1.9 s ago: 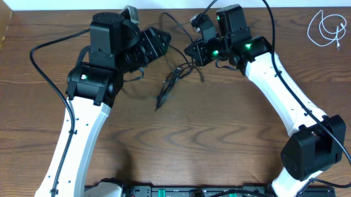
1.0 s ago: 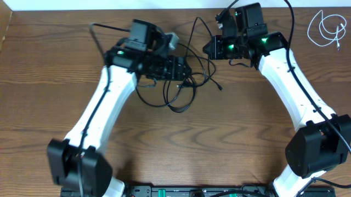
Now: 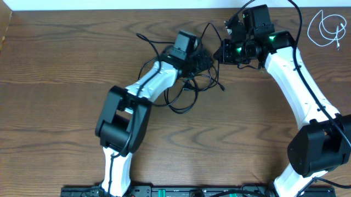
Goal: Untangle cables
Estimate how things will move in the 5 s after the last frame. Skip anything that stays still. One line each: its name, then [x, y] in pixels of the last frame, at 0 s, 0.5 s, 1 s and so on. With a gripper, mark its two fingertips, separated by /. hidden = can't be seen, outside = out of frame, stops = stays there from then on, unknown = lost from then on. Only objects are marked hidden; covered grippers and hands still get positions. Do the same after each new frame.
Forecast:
long black cable: [196, 73] [199, 72] [211, 65] [215, 77] [214, 77] [210, 71] [210, 71] [210, 71] [210, 71] [205, 67] [194, 58]
short black cable: [178, 89] [178, 89] [170, 66] [132, 64] [137, 73] [165, 80] [146, 106] [146, 106] [146, 106] [145, 104] [142, 100]
robot's left gripper: [201, 67]/[214, 61] [200, 72]/[201, 71] [148, 43]/[148, 43] [82, 34]/[83, 34] [86, 54]/[87, 53] [143, 68]/[144, 68] [147, 77]/[164, 73] [176, 71]/[192, 75] [181, 88]/[195, 93] [185, 93]/[186, 93] [164, 49]/[165, 50]
robot's right gripper: [214, 56]/[214, 56] [225, 54]/[225, 54] [252, 58]/[252, 58] [267, 71]/[267, 71] [263, 66]/[263, 66] [248, 49]/[248, 49] [247, 51]/[247, 51] [248, 53]/[248, 53] [249, 53]/[249, 53] [250, 53]/[250, 53] [253, 54]/[253, 54]

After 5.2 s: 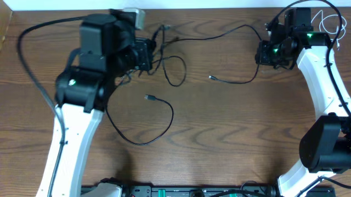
long black cable: [190, 55] [186, 60] [181, 65] [179, 67] [178, 65] [177, 59] [178, 59] [203, 72] [225, 84] [228, 95] [226, 105]
short black cable: [140, 99] [140, 99] [140, 99] [139, 100] [139, 102] [145, 106] stops
robot's left gripper: [152, 42]/[153, 42] [127, 35]/[128, 35] [135, 34]/[136, 34] [136, 32]/[137, 31] [136, 22]/[137, 21] [138, 11]/[139, 10] [140, 14]/[141, 13] [193, 35]/[194, 35] [239, 83]/[240, 84] [238, 85]/[259, 97] [211, 49]/[238, 62]
robot's right gripper: [257, 57]/[257, 57] [272, 76]/[272, 76] [246, 74]/[265, 76] [239, 46]/[260, 44] [219, 45]/[239, 40] [177, 55]/[192, 42] [170, 59]/[184, 44] [217, 49]/[237, 46] [264, 46]/[286, 51] [270, 46]/[293, 52] [256, 52]/[280, 55]

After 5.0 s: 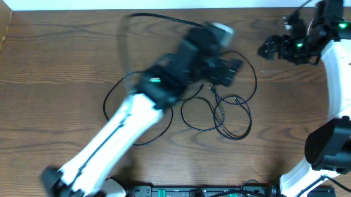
long black cable: [226, 105] [226, 105] [226, 105] [226, 105] [226, 105] [223, 94] [221, 83] [252, 62] [286, 60] [316, 70] [346, 81]
short black cable: [145, 106] [145, 106] [145, 106] [145, 106] [145, 106] [144, 103] [144, 101] [143, 98] stops
robot's left gripper: [211, 49]/[238, 62] [142, 50]/[170, 51] stops
robot's right gripper: [256, 52]/[280, 55] [228, 87]/[248, 76] [228, 104]/[246, 90] [230, 113]/[247, 100] [235, 112]/[245, 103] [238, 104]/[239, 103] [239, 72]/[239, 72] [297, 21]/[297, 21] outside outside outside

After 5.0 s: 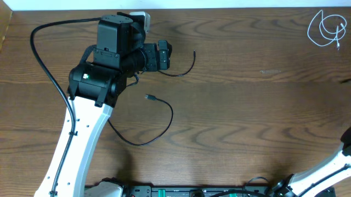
long black cable: [346, 81] [344, 73] [333, 75] [328, 76] stops
short black cable: [143, 97] [143, 97] [143, 97] [143, 97] [143, 97] [143, 97] [143, 97] [143, 97] [158, 86] [177, 73] [187, 68]
robot's left gripper: [142, 47]/[171, 48] [142, 47]/[171, 48] [142, 47]/[171, 48] [141, 47]/[170, 48] [112, 48]/[140, 42] [103, 53]/[131, 45] [103, 53]/[131, 45] [103, 54]/[131, 45] [103, 54]/[131, 46] [104, 55]/[132, 47] [107, 57]/[134, 48]
robot's right gripper: outside outside outside [341, 29]/outside [249, 23]/[272, 22] [187, 59]/[200, 43] [178, 81]/[183, 62] [183, 85]/[185, 73] [190, 79]/[190, 79] [231, 75]/[231, 75] [205, 80]/[214, 77]

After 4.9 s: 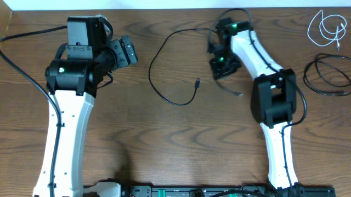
short black cable: [188, 68] [185, 69] [183, 71] [189, 70] [208, 66] [235, 62] [253, 65] [254, 70] [254, 73] stops
robot's right gripper: [212, 79]/[219, 77] [191, 84]/[202, 82] [190, 89]/[202, 87] [196, 91]/[196, 91] [217, 72]/[217, 72] [315, 34]/[315, 34] [301, 33]/[301, 33] [226, 55]/[231, 53] [206, 87]/[213, 80] [198, 72]/[209, 67] [196, 62]/[205, 63]

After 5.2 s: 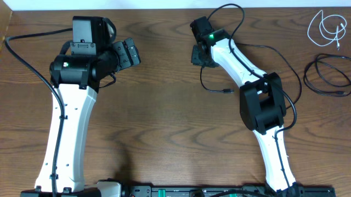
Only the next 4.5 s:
short black cable: [254, 73] [254, 73] [254, 70] [279, 56] [324, 92] [340, 130] [324, 100] stops
robot's right gripper: [198, 61]/[207, 62] [201, 61]/[204, 62] [208, 57]/[208, 57] outside outside outside outside [304, 33]/[333, 40] [300, 41]/[338, 42] [301, 44]/[338, 46]

